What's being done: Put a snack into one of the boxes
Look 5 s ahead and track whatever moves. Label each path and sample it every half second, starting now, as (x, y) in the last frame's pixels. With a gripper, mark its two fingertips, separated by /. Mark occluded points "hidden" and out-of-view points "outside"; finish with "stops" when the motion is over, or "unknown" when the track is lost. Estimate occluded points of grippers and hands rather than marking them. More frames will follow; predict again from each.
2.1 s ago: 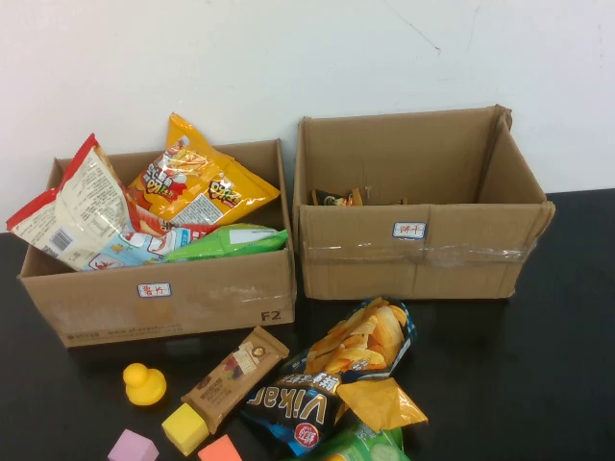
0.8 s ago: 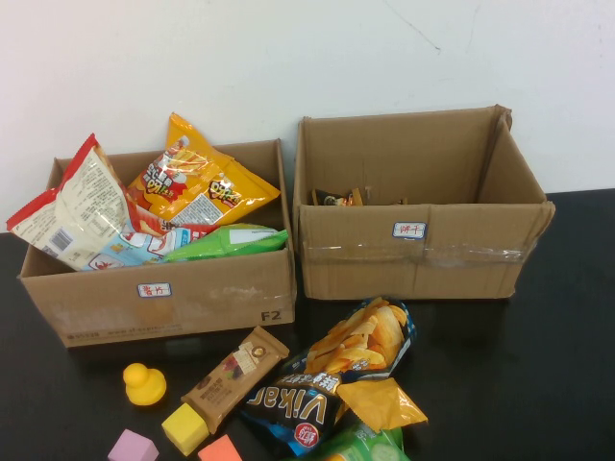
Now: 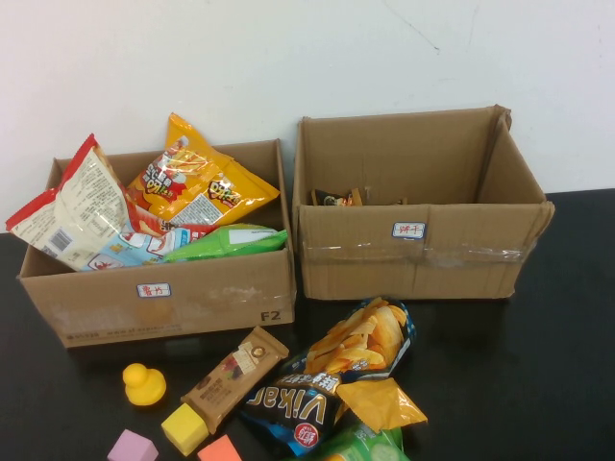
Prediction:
black and blue Vikar chip bag: (330, 376) (330, 376) (330, 376) (330, 376) (330, 376) (330, 376) (328, 376) (323, 376) (323, 376) (313, 373) (302, 369)
small plain yellow snack packet: (381, 403) (381, 403) (381, 403) (381, 403) (381, 403) (381, 403) (388, 401) (420, 390) stops
brown wafer packet: (235, 378) (235, 378) (235, 378) (235, 378) (235, 378) (235, 378) (235, 378) (234, 376) (234, 376) (227, 368) (220, 359)
robot's right gripper: outside outside outside outside (468, 362)/(500, 316) (373, 422)/(389, 371) (361, 417)/(382, 372) (383, 388)/(385, 385) (369, 369)/(375, 346) (346, 412)/(334, 349) (322, 421)/(308, 374)

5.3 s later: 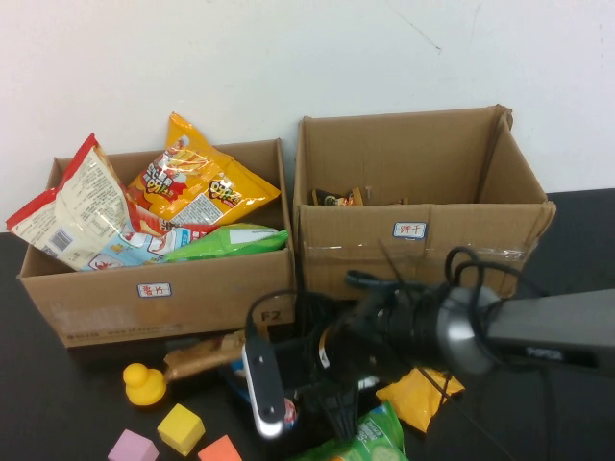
black and blue Vikar chip bag: (296, 367) (265, 207) (224, 102) (170, 82) (178, 136) (196, 161) (195, 168) (184, 182) stops
yellow rubber duck: (144, 385) (135, 391) (130, 394) stops
robot's right gripper: (310, 394)/(302, 364) (220, 174)/(239, 140) (181, 133)/(204, 108) (144, 70)/(166, 49) (159, 134)/(177, 115) (180, 177)/(194, 155) (177, 191)/(197, 165) (204, 190)/(216, 149) (366, 258)/(366, 257) (470, 426)/(470, 426) (422, 449)/(435, 409)

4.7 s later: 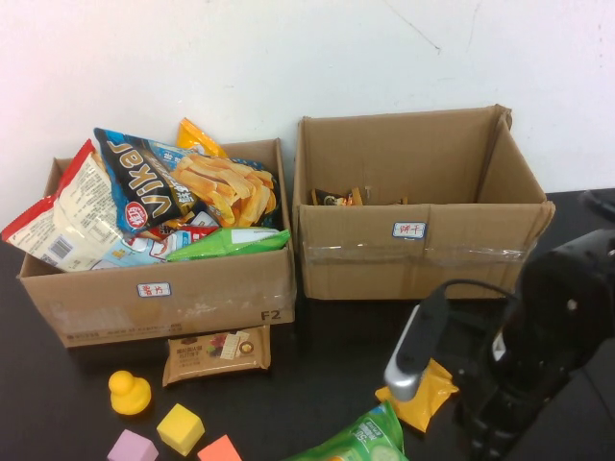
small plain yellow snack packet: (420, 390) (420, 390) (420, 392) (426, 372) (424, 267) (415, 133) hidden hidden hidden hidden hidden
robot's right gripper: (464, 446)/(467, 437) (437, 432)/(456, 393) (401, 396)/(437, 364) (400, 397)/(423, 377) (395, 270)/(422, 249) (407, 136)/(435, 120) (429, 122)/(458, 108) (472, 28)/(472, 28) outside outside outside

